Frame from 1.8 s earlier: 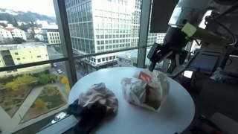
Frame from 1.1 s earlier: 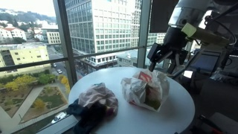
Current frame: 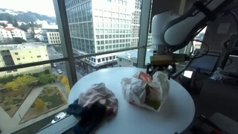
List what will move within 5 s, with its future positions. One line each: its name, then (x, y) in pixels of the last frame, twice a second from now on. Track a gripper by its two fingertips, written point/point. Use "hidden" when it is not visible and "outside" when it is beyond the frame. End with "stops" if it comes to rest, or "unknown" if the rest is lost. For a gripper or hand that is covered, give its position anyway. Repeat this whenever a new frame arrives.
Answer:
white and red plastic bag: (145, 90) (145, 90) (146, 90) (147, 90) (147, 90) (145, 87) (144, 84) (143, 82) stops
gripper: (168, 79)/(153, 79) (167, 76)/(153, 78) (168, 78)/(155, 81) (170, 77)/(164, 79) (167, 76)/(165, 76) (164, 64)/(162, 65) (160, 60)/(159, 60) (151, 55)/(151, 56) (145, 52)/(144, 52) (139, 54)/(135, 56) (132, 52)/(122, 55)

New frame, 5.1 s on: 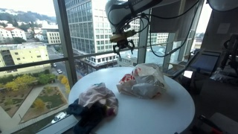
white and red plastic bag: (143, 82) (143, 82) (143, 82) (143, 82) (143, 82) (144, 81) (145, 79) (146, 77) (148, 76) stops
gripper: (132, 54)/(121, 57) (139, 74)/(126, 77) (144, 86)/(131, 88) (146, 89)/(132, 91) (147, 96)/(135, 97) (148, 96)/(137, 95) (147, 90)/(137, 89) (148, 85)/(138, 84) (147, 84)/(138, 83) (141, 82)/(130, 82) (127, 82)/(116, 82)

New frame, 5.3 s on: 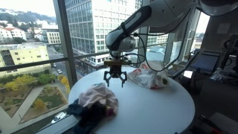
small yellow tub with pink lid: (109, 111) (109, 111) (109, 111) (109, 111) (109, 111) (109, 111) (109, 111) (109, 111) (109, 111) (109, 111) (114, 106)
gripper: (122, 87)/(109, 87) (112, 94)/(98, 94) (105, 100)/(91, 100) (106, 100)/(92, 100) (112, 95)/(98, 95) (125, 96)/(111, 98) (127, 103)/(113, 106) (123, 103)/(109, 107) (119, 106)/(105, 110) (117, 108)/(104, 114) (114, 111)/(107, 115)

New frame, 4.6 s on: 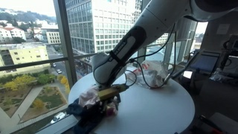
small yellow tub with pink lid: (109, 111) (115, 105) (121, 99) (130, 93) (143, 89) (149, 90) (152, 95) (152, 98) (152, 100) stops
gripper: (117, 109)/(105, 115) (114, 111)/(107, 115) (124, 104)/(117, 109) (136, 92)/(129, 96) (151, 89)/(144, 93) (155, 91)/(149, 95) (158, 95)/(153, 99) (159, 98)/(153, 102) (159, 98)/(153, 102) (158, 92)/(148, 99) (143, 82)/(132, 88)

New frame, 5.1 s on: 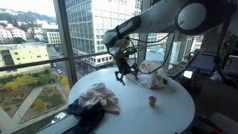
pale pink cloth: (100, 98) (100, 98) (100, 98) (100, 99) (102, 99) (103, 98) stops
gripper: (137, 80)/(125, 85) (117, 86)/(104, 90) (105, 94)/(91, 96) (105, 101)/(95, 102) (103, 101)/(101, 101) (109, 99)/(106, 99) (121, 94)/(119, 95) (120, 94)/(111, 96) (117, 93)/(103, 95) (119, 99)/(107, 101) (120, 103)/(109, 105)

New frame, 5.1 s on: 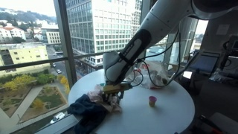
pale pink cloth: (105, 99) (105, 99) (105, 97) (107, 96) (107, 97) (107, 98) (107, 98) (108, 98) (108, 98) (110, 97) (112, 96)
dark blue cloth: (87, 114) (89, 114) (89, 114) (89, 114) (89, 114) (89, 114) (89, 114) (89, 114) (89, 114) (92, 113) (93, 113)
gripper: (118, 104)/(110, 105) (115, 105)/(114, 105) (115, 99)/(113, 100) (120, 94)/(118, 95) (129, 92)/(128, 92) (125, 97)/(123, 97) (126, 101)/(117, 104) (124, 103)/(112, 106) (124, 105)/(115, 108) (123, 106)/(121, 107) (134, 105)/(132, 105)

